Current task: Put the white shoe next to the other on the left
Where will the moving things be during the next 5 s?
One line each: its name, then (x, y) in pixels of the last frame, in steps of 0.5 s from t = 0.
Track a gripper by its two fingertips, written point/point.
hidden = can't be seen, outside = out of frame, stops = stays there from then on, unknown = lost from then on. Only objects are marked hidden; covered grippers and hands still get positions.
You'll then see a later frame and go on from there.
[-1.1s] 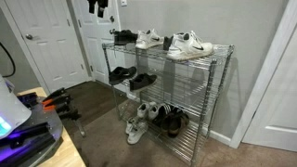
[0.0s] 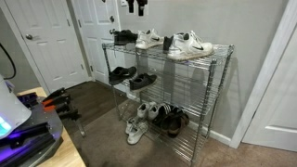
white Nike sneaker: (189, 47) (189, 47) (189, 47) (189, 47) (189, 47) (189, 47) (189, 47) (189, 45) (189, 43) (188, 27) (185, 21)
black robot gripper: (131, 13)/(141, 16) (146, 19)/(157, 21) (161, 25)/(174, 27) (173, 32)/(187, 32) (173, 38)/(186, 39) (173, 40)/(185, 40) (176, 40)/(181, 41) (178, 35)/(181, 36) (180, 28)/(182, 29) (179, 11)/(182, 11) (174, 6)/(177, 7)

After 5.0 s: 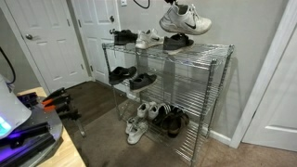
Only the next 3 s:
white Nike sneaker: (185, 21) (169, 24) (156, 35) (151, 39) (151, 39) (151, 41) (151, 43)
black robot gripper: (174, 6)/(177, 7) (157, 12)/(159, 12) (147, 22)/(149, 22) (141, 28)/(144, 28) (141, 29)/(143, 29) (140, 31)/(147, 33) (140, 30)/(150, 29)

